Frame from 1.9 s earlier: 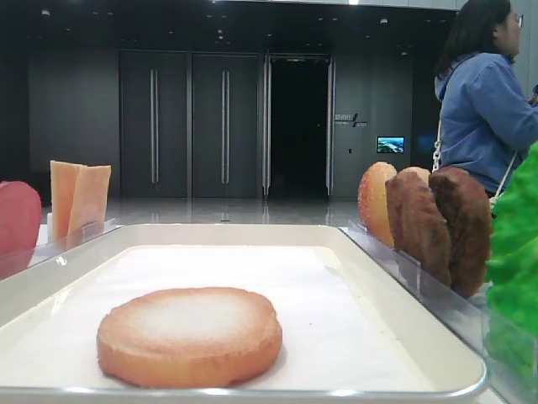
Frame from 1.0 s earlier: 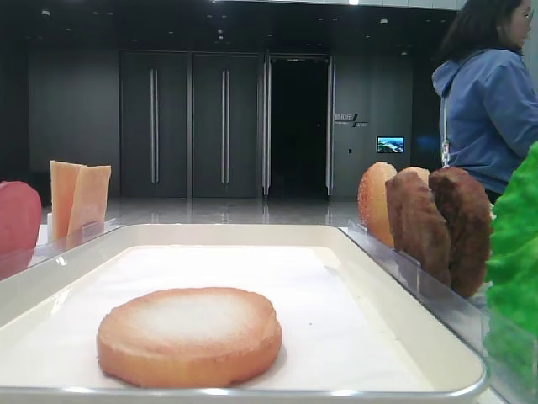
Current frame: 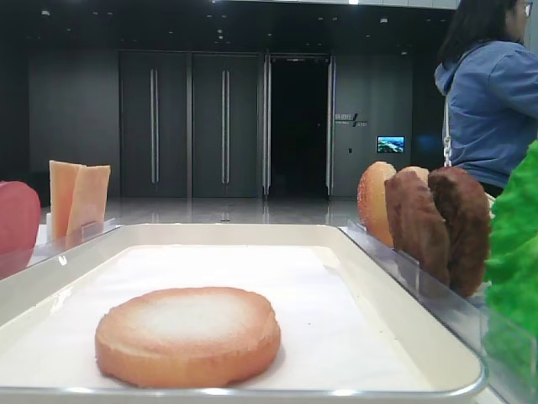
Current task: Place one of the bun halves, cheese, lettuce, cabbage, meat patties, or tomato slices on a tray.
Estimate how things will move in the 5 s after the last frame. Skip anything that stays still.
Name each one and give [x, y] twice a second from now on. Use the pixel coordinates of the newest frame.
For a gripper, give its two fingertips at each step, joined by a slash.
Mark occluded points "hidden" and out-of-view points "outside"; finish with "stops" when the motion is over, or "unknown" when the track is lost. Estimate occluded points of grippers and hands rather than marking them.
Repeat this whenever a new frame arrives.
green lettuce leaf: [533, 251] [533, 251] [533, 251] [533, 251] [533, 251] [533, 251] [533, 251] [534, 239] [483, 168] [329, 100] [190, 131]

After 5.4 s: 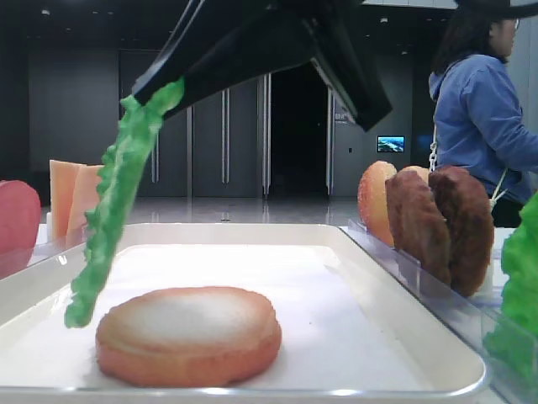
green lettuce leaf: [118, 202] [123, 222] [130, 228] [134, 242] [147, 267] [172, 288] [190, 306] [196, 316] stops
toasted bottom bun half: [189, 336] [189, 336] [186, 337] [185, 338] [185, 338] [194, 338] [200, 338] stops
black robot gripper: [139, 97]/[157, 114] [149, 131]/[166, 146] [155, 136]/[171, 150] [165, 150]/[181, 165] [194, 181]/[211, 192] [231, 212]/[249, 221] [228, 201]/[286, 234] [266, 145]/[355, 192] outside outside outside

